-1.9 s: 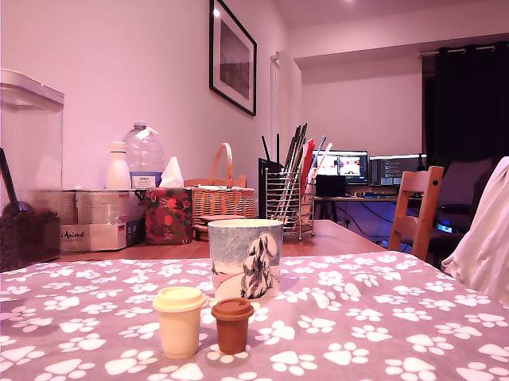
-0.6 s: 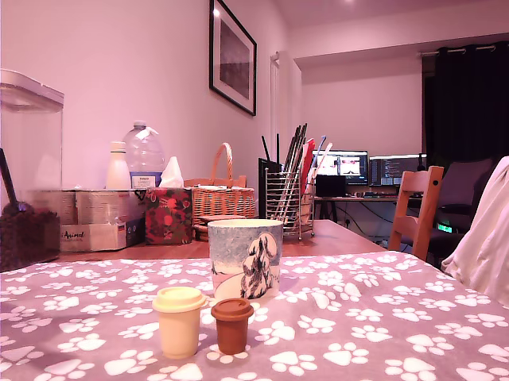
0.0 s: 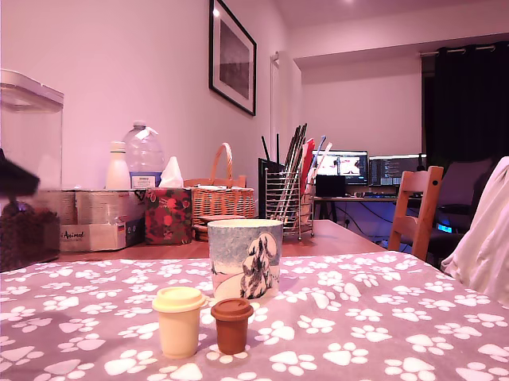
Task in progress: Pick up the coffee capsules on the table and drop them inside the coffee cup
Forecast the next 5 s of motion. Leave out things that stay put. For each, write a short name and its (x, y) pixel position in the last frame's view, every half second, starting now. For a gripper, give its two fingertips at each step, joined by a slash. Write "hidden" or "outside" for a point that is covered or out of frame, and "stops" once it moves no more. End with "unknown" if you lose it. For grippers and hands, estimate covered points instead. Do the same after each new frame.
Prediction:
cream coffee capsule: (180, 321) (180, 321) (180, 321) (180, 321) (180, 321) (180, 321) (180, 321) (179, 319) (175, 308) (170, 248) (201, 174)
gripper: (24, 180)/(24, 180) (25, 201)/(31, 192) (56, 219)/(73, 210) (90, 275)/(110, 276) (109, 275)/(129, 283) (118, 303)/(136, 320) (163, 316)/(184, 333) (176, 325)/(192, 337) (173, 312)/(186, 320) (161, 258)/(174, 262) (202, 178)/(216, 179)

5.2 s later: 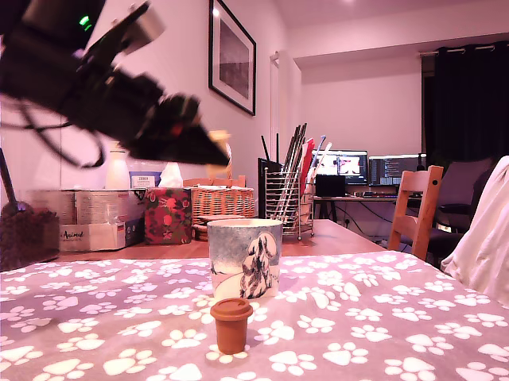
cream coffee capsule: (216, 153) (231, 194) hidden hidden hidden hidden hidden hidden hidden hidden hidden
gripper: (213, 165)/(226, 164) (231, 205)/(245, 203) (232, 213)/(246, 212) (224, 220)/(249, 217) (236, 214)/(254, 211) (250, 209)/(250, 209) (244, 180)/(244, 180) (220, 178)/(220, 178) (208, 220)/(208, 220) (186, 264)/(187, 264) (185, 266)/(185, 266)

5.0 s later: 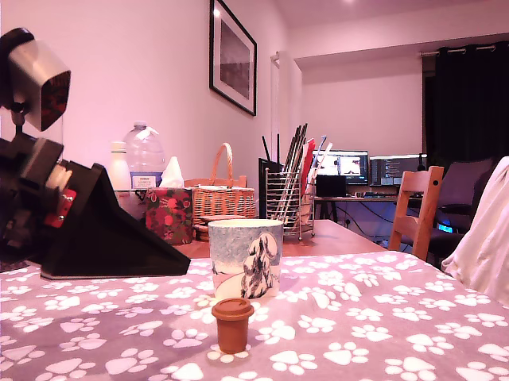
brown coffee capsule: (232, 325) (232, 325) (232, 325) (232, 325) (231, 324) (232, 288) (235, 228) (237, 182) (232, 192) (243, 194) (240, 220)
gripper: (185, 266)/(185, 266) (183, 272)/(207, 267) (189, 291)/(224, 291) (213, 304)/(251, 311) (229, 319)/(265, 330) (239, 317)/(259, 322) (293, 201)/(312, 199) (236, 190)/(252, 187) (234, 201)/(250, 198) (245, 204)/(262, 200) (242, 230)/(258, 227)

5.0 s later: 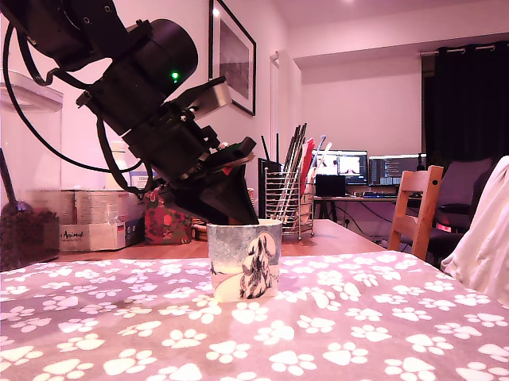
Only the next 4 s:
gripper: (242, 230)/(258, 227) (242, 230)/(259, 227) (240, 227)/(264, 223) (253, 204)/(253, 203) (250, 185)/(250, 185) (195, 219)/(196, 219) (121, 198)/(121, 198) (48, 183)/(48, 182) outside

